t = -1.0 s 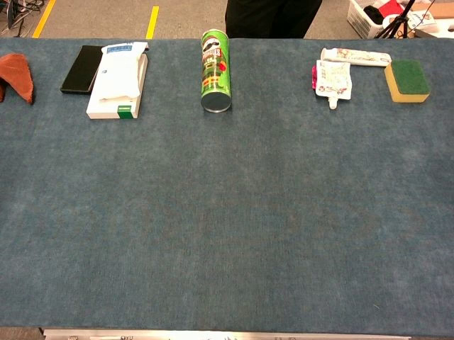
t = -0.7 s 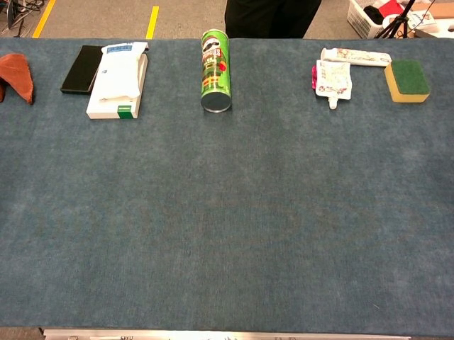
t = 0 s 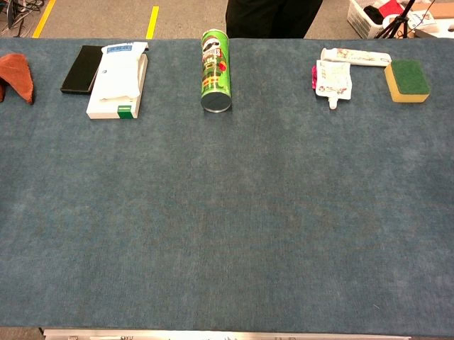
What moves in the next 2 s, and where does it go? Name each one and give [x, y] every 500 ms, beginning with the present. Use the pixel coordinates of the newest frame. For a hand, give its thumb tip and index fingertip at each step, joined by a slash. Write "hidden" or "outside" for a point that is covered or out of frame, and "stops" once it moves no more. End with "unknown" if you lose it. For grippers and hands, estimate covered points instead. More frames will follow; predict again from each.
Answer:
right robot hand: outside [443, 154]/[453, 120] [428, 150]/[453, 106] [409, 128]/[360, 128] [391, 149]/[326, 169]

